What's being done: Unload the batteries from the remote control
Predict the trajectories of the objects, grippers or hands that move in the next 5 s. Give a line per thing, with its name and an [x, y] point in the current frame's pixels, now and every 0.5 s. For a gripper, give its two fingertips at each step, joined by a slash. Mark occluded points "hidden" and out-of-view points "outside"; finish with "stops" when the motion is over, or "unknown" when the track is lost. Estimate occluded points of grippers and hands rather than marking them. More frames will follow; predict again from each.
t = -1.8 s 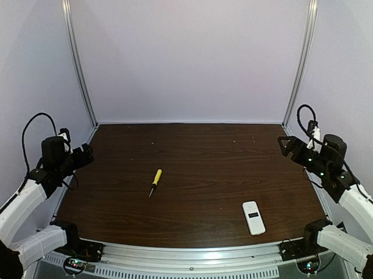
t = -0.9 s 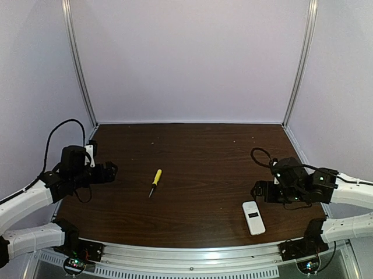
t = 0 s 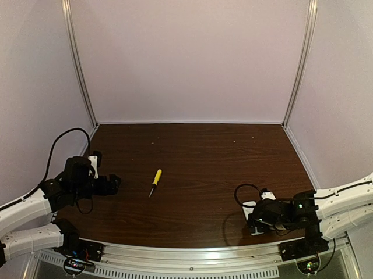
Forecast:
white remote control: [254, 218] [253, 218] [247, 213] [225, 191] [211, 197] [203, 203] [200, 209] [200, 211] [201, 208] [202, 207] [198, 199]
small white battery cover: [250, 206] [249, 206] [242, 202] [218, 179] [202, 188] [192, 195] [189, 201] [189, 203] [191, 199] [192, 198] [187, 191]
left gripper: [121, 181]/[115, 176] [120, 181]/[115, 176] [122, 181]/[117, 175] [133, 182]/[128, 176] [148, 187]/[147, 182] [162, 195]/[156, 187] [180, 202]/[170, 192] [196, 207]/[190, 200] [200, 207]/[198, 202] [201, 206]/[199, 201] [197, 198]/[195, 195]
right gripper: [249, 227]/[255, 219] [248, 231]/[261, 225] [245, 227]/[257, 222] [225, 205]/[236, 199] [211, 212]/[222, 202] [203, 216]/[213, 205] [201, 221]/[210, 209] [201, 222]/[210, 210] [202, 220]/[211, 207] [202, 219]/[214, 201] [207, 208]/[224, 191]

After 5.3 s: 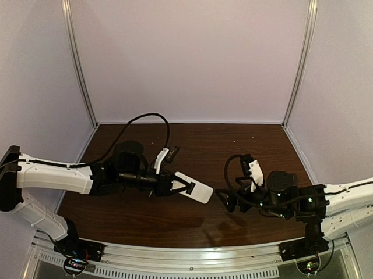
white remote control: [191, 188] [184, 173] [182, 169] [185, 172] [191, 181] [195, 181] [195, 182] [195, 184] [197, 185] [204, 184] [210, 185]
small white battery cover: [179, 181] [173, 169] [169, 165] [169, 168] [175, 177] [178, 178] [179, 178] [179, 181] [182, 182] [190, 180] [198, 181]
left gripper: [190, 188]/[188, 185] [183, 172]/[181, 174] [181, 168]/[179, 170] [182, 170]/[181, 173] [189, 180]/[188, 183] [192, 180]/[191, 183] [192, 180]/[191, 183] [193, 180]/[190, 186] [191, 177]/[186, 185] [189, 175]/[185, 181] [196, 179]/[192, 180]
right gripper: [215, 191]/[235, 180] [214, 177]/[232, 173] [205, 179]/[217, 173] [201, 183]/[209, 176] [201, 189]/[210, 180] [200, 189]/[209, 181] [197, 184]/[204, 181] [196, 184]/[200, 185] [199, 185]/[200, 187] [205, 183]/[206, 186] [212, 184]/[212, 187]

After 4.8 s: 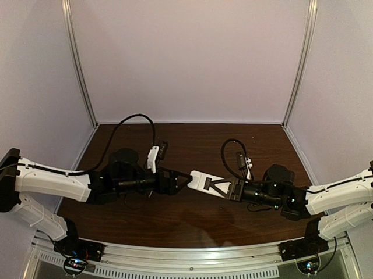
white remote control: [209, 184] [213, 186] [215, 186] [217, 186] [219, 187] [220, 188] [220, 187] [220, 187] [221, 186] [222, 186] [224, 185]
small white battery cover: [196, 180] [200, 182] [203, 181] [204, 182] [206, 183] [207, 183] [207, 183] [206, 182] [206, 180] [204, 179] [198, 182]
left gripper: [192, 178]/[189, 179] [203, 182]/[198, 181] [206, 183]/[201, 181] [207, 183]/[202, 181] [205, 182]/[202, 181] [206, 182]/[204, 181] [211, 185]/[208, 182] [210, 185]/[208, 183] [210, 184]/[208, 183] [209, 184]/[207, 183] [202, 184]/[201, 183]
right gripper: [210, 183]/[210, 186] [215, 186]/[215, 188] [217, 185]/[217, 188] [218, 186]/[218, 189] [221, 187]/[221, 190] [222, 187]/[222, 190] [222, 187]/[222, 190] [222, 187]/[222, 189] [223, 186]/[223, 189] stops

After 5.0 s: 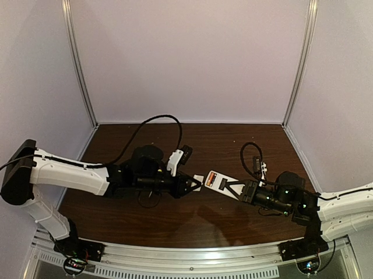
white remote control: [224, 185] [226, 184] [226, 183] [227, 180] [228, 178] [230, 178] [230, 178] [228, 181] [221, 191] [215, 204] [207, 225]
small white battery cover: [198, 183] [184, 183] [175, 182] hidden hidden hidden hidden [178, 199] stops
left gripper: [202, 184]/[200, 183] [188, 184]/[186, 182] [179, 188]/[178, 185] [178, 197]/[178, 193] [177, 205]/[178, 200] [183, 208]/[182, 195] [182, 202]/[179, 192] [165, 201]/[163, 191] [156, 200]/[154, 191] stops
right gripper: [225, 184]/[225, 187] [226, 183]/[226, 186] [227, 182]/[227, 185] [228, 180]/[228, 183] [229, 177]/[229, 180] [231, 178]/[230, 181] [231, 178]/[230, 181] [229, 181]/[228, 184] [221, 190]/[221, 193] [216, 202]/[216, 205] [207, 224]/[207, 227]

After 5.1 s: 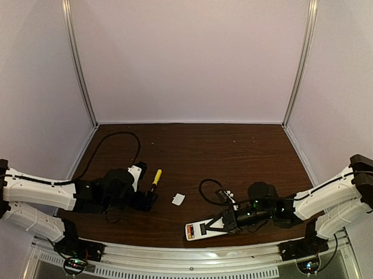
white remote control: [206, 228] [199, 228] [198, 223] [199, 222] stops
yellow-handled screwdriver: [156, 182] [156, 182] [156, 182] [156, 182] [156, 182] [156, 182] [156, 182] [156, 182] [158, 182] [166, 179] [180, 180]
left gripper: [155, 201]/[152, 192] [152, 201]/[149, 193] [150, 202]/[148, 194] [150, 202]/[147, 194] [149, 203]/[147, 194] [151, 204]/[148, 195] [154, 200]/[151, 190] [153, 198]/[149, 191] [154, 193]/[151, 191] [159, 190]/[157, 188] [169, 193]/[167, 191]
right gripper: [206, 227]/[206, 230] [199, 225]/[200, 228] [196, 220]/[199, 224] [195, 214]/[202, 220] [203, 207]/[209, 211] [217, 206]/[222, 202] [223, 204]/[227, 198] [225, 205]/[228, 199] [225, 204]/[228, 199] [221, 200]/[226, 195] [213, 198]/[223, 191]

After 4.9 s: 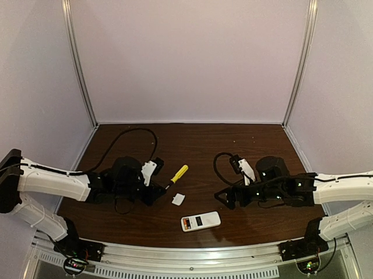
yellow-handled screwdriver: [176, 177] [191, 186] [195, 195] [198, 204] [201, 210] [202, 210] [202, 209] [203, 210] [205, 204] [210, 197] [219, 190]
left gripper: [166, 190]/[164, 188] [177, 200]/[175, 198] [180, 208]/[178, 205] [182, 215]/[181, 213] [184, 220]/[183, 217] [185, 220]/[184, 217] [186, 220]/[185, 217] [186, 221]/[184, 215] [184, 213]/[175, 199] [180, 207]/[168, 188] [178, 212]/[170, 193]
right gripper: [214, 196]/[224, 192] [210, 202]/[221, 188] [209, 206]/[216, 192] [208, 209]/[211, 197] [206, 213]/[206, 202] [203, 215]/[205, 205] [204, 213]/[205, 207] [204, 212]/[205, 208] [206, 206]/[208, 203] [211, 198]/[212, 195] [219, 192]/[220, 188]

